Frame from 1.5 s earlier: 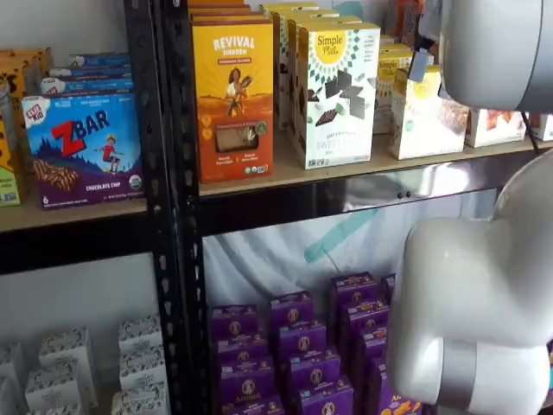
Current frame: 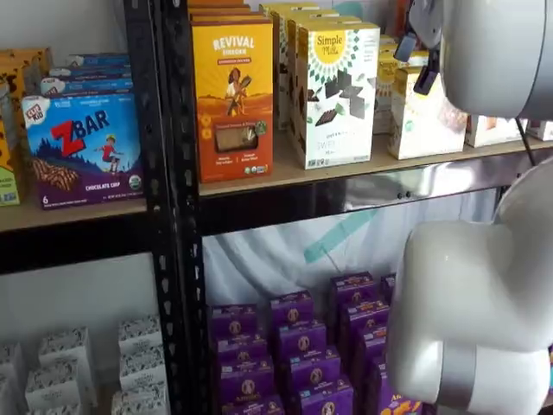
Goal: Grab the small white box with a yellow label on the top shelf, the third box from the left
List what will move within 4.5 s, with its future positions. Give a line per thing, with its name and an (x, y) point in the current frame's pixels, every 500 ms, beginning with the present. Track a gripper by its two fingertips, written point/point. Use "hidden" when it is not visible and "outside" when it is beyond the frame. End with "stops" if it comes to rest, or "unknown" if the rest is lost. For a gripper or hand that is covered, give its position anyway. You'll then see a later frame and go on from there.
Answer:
small white box with yellow label: (428, 113) (428, 113) (428, 113) (428, 113) (428, 113) (429, 113) (430, 112) (431, 112) (435, 114) (443, 119)
robot gripper: (401, 60)/(421, 93) (404, 65)/(425, 98) (407, 70)/(430, 102) (409, 73)/(432, 105) (409, 73)/(430, 105) (411, 79)/(427, 105) (413, 86)/(424, 105) (415, 88)/(424, 104) (418, 90)/(427, 105) (426, 94)/(435, 109)

